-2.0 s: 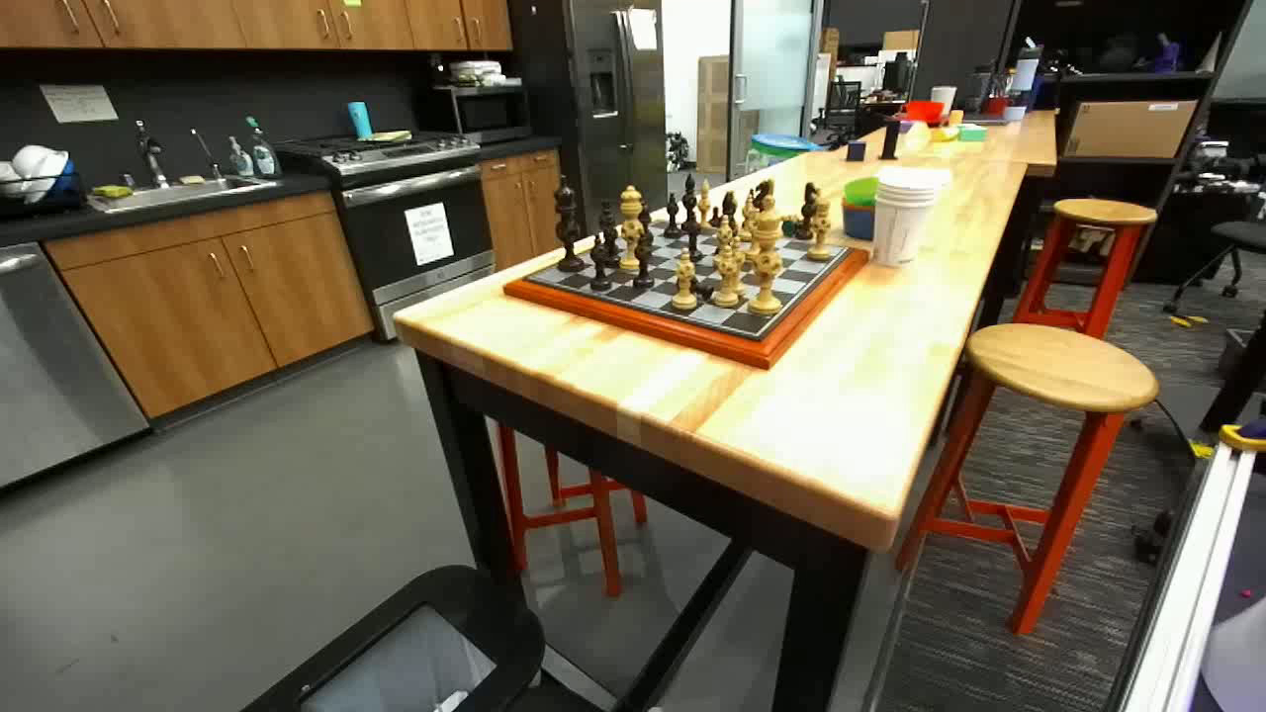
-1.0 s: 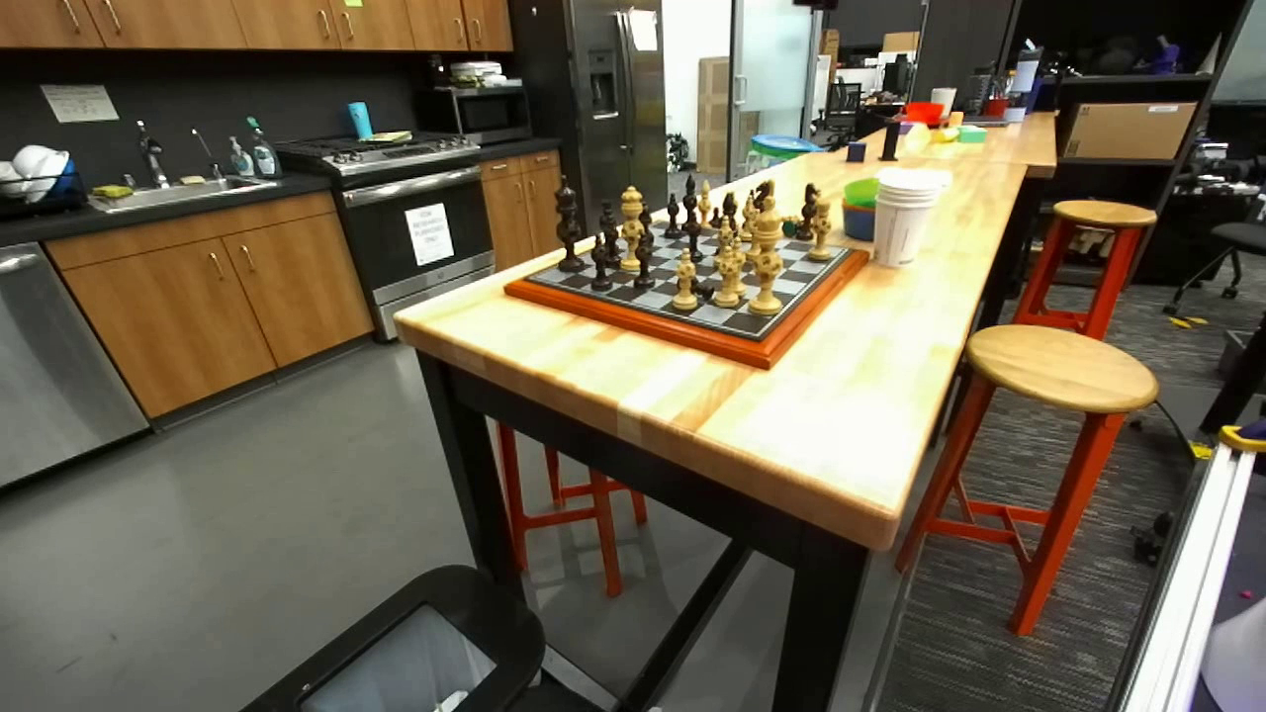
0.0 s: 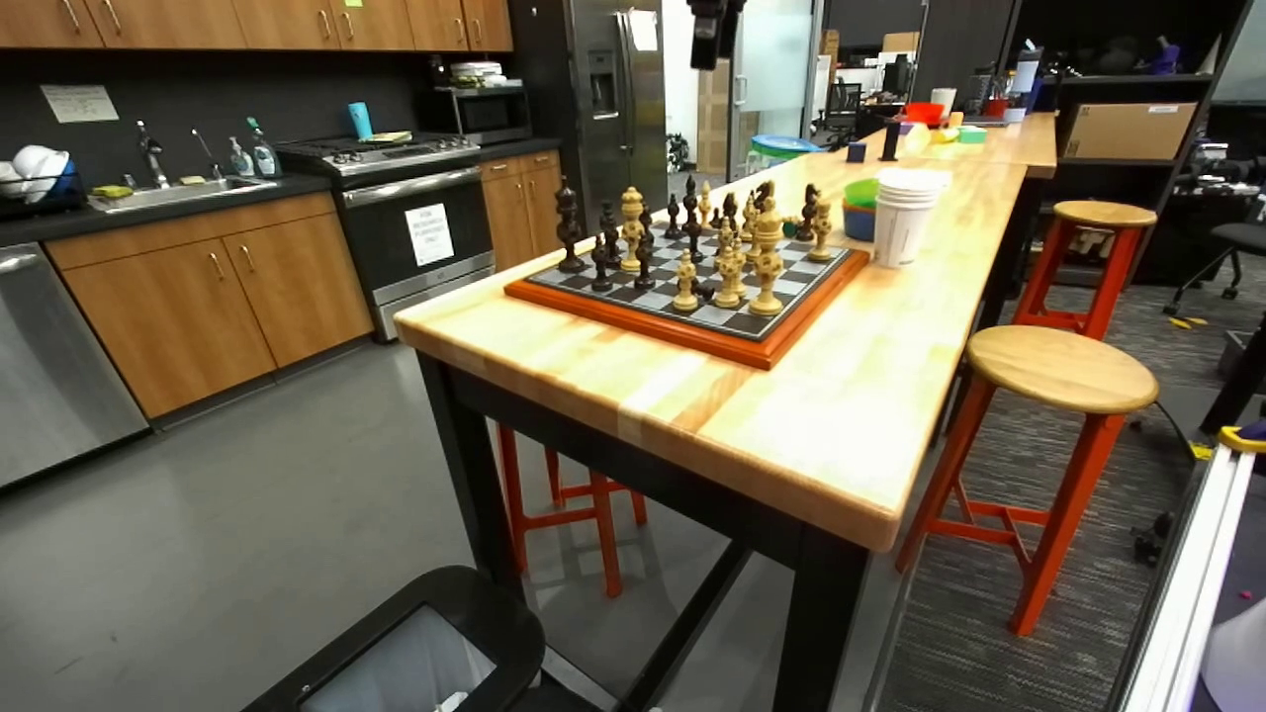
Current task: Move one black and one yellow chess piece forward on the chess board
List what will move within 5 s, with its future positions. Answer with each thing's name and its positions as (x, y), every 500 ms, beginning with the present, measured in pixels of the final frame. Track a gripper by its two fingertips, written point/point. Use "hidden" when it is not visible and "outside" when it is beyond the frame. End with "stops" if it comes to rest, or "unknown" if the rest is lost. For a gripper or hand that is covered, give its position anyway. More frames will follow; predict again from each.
gripper: (719, 62)/(702, 73) (651, 109)/(640, 124) (622, 119)/(608, 135) (619, 121)/(604, 137) (624, 142)/(609, 158) (619, 165)/(602, 181) (622, 180)/(605, 194) (619, 188)/(601, 201) (619, 195)/(600, 208) (615, 210)/(604, 216) (607, 204)/(603, 206)

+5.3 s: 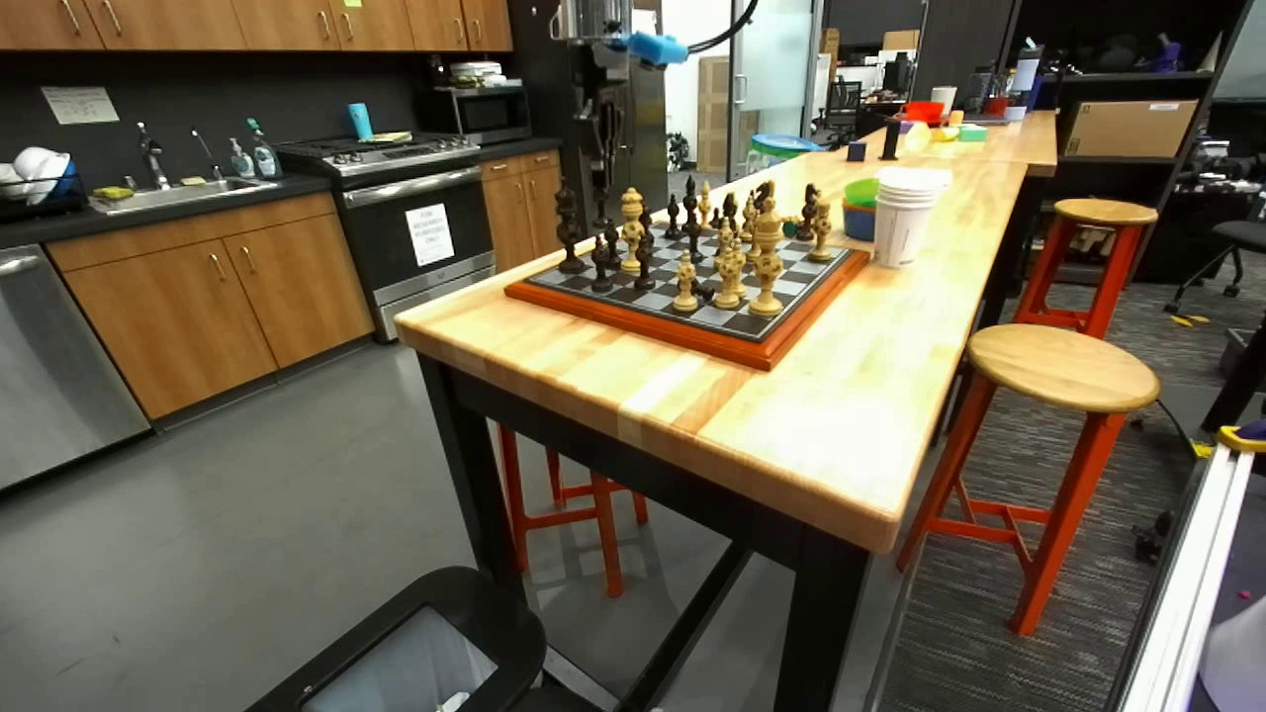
black chess piece: (603, 202) (640, 168) (674, 141) (688, 158) (680, 162) (672, 166) (663, 174) (657, 194) (655, 202) (655, 211) (655, 220)
gripper: (606, 183)/(602, 186) (635, 140)/(631, 142) (682, 121)/(678, 123) (695, 161)/(691, 162) (696, 168)/(692, 169) (683, 160)/(680, 161) (668, 167)/(665, 169) (661, 178)/(658, 180) (660, 188)/(657, 190) (660, 195)/(657, 197) (661, 203)/(658, 205)

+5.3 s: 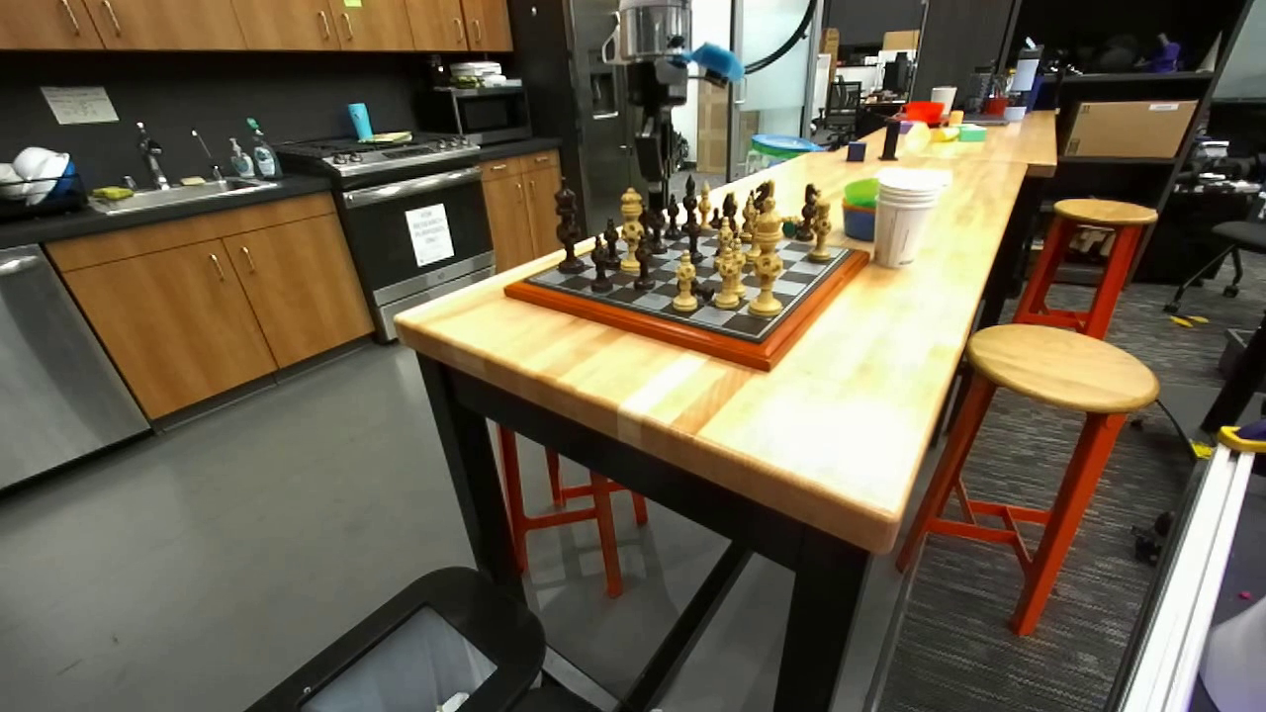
gripper: (661, 209)/(658, 211) (659, 214)/(656, 216) (658, 213)/(652, 217) (661, 207)/(654, 211) (668, 174)/(658, 180) (702, 89)/(689, 89) (714, 41)/(700, 36) (717, 46)/(704, 40) (717, 46)/(704, 41) (713, 51)/(698, 47) (684, 79)/(652, 83)

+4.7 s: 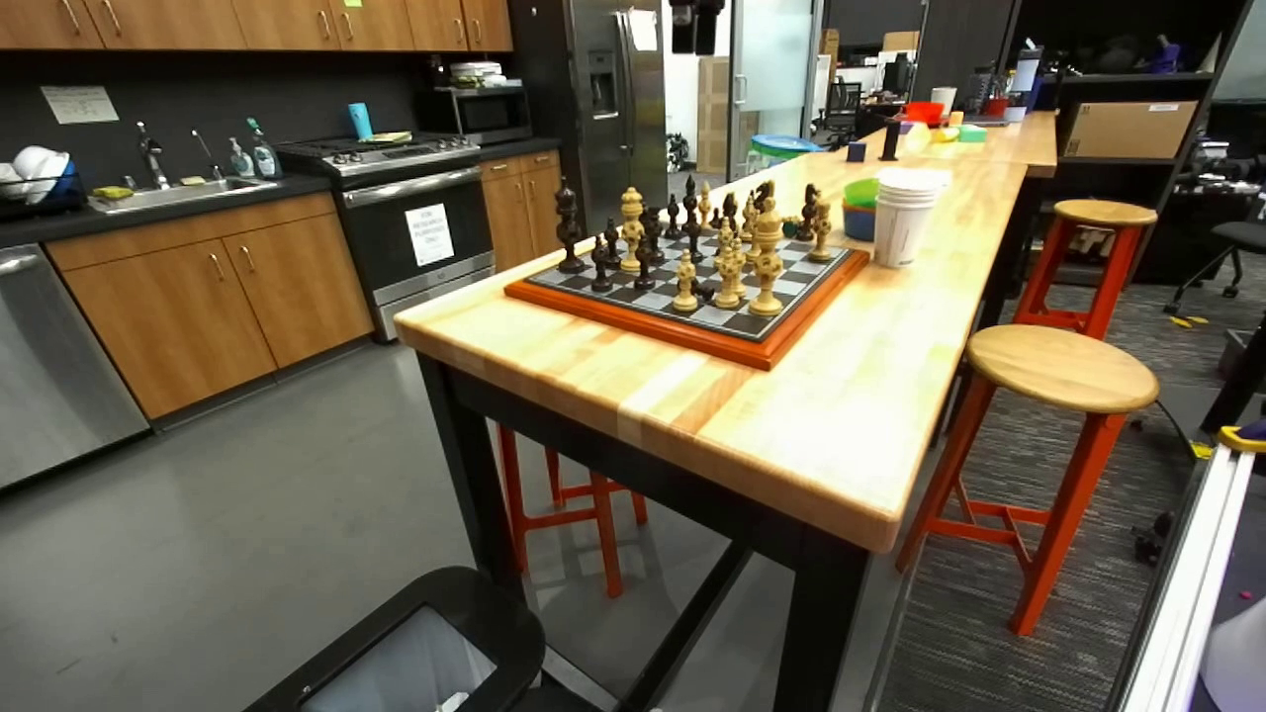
gripper: (704, 57)/(685, 56) (678, 89)/(642, 98) (667, 120)/(626, 134) (662, 141)/(621, 157) (655, 159)/(618, 176) (652, 174)/(618, 192) (651, 184)/(620, 203) stops

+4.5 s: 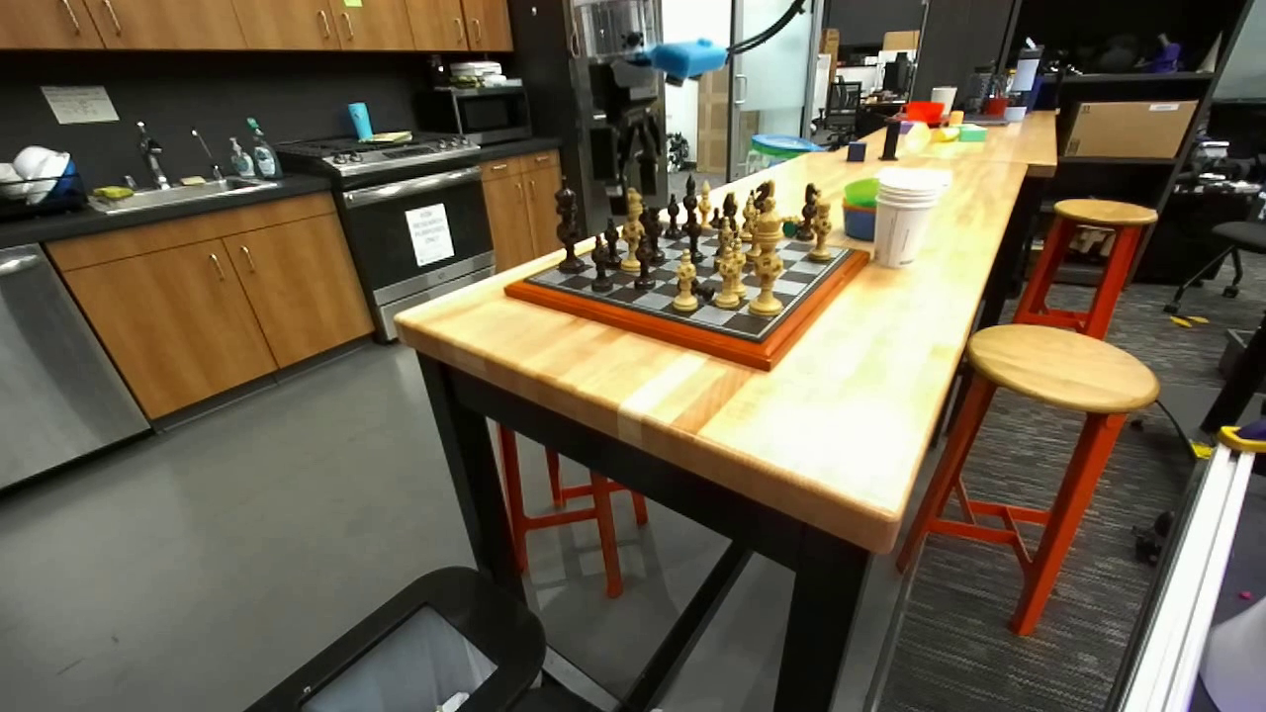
gripper: (649, 196)/(623, 215) (650, 194)/(623, 212) (650, 195)/(624, 213) (657, 185)/(630, 201) (675, 179)/(646, 192) (684, 185)/(655, 197) (679, 183)/(650, 197) (664, 190)/(636, 204) (652, 203)/(627, 220) (645, 204)/(622, 221) (639, 218)/(627, 227)

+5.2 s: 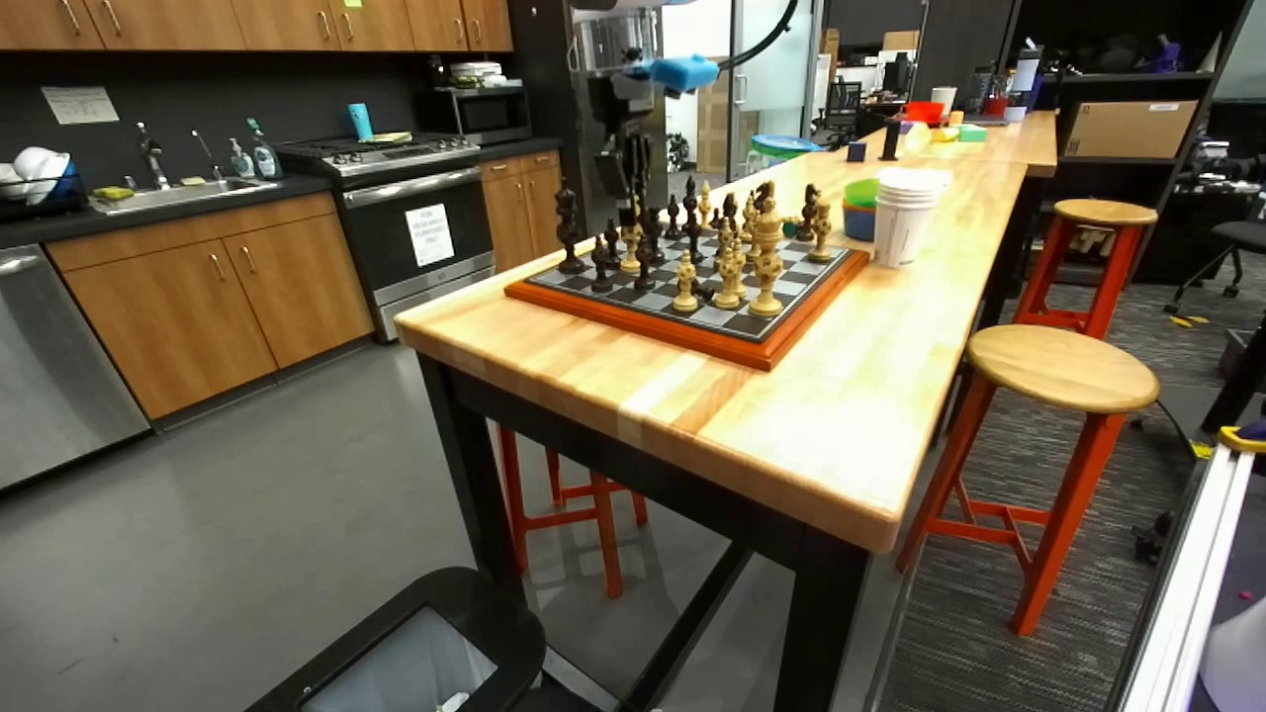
tall yellow chess piece: (633, 231) (639, 231) (655, 226) (676, 223) (699, 232) (711, 239) stops
gripper: (637, 220)/(630, 226) (642, 219)/(634, 225) (659, 216)/(651, 222) (684, 208)/(676, 213) (707, 218)/(699, 224) (718, 225)/(709, 230) (717, 227)/(708, 233) (717, 230)/(708, 235) (714, 231)/(705, 237) (713, 228)/(702, 235) (718, 217)/(694, 231)

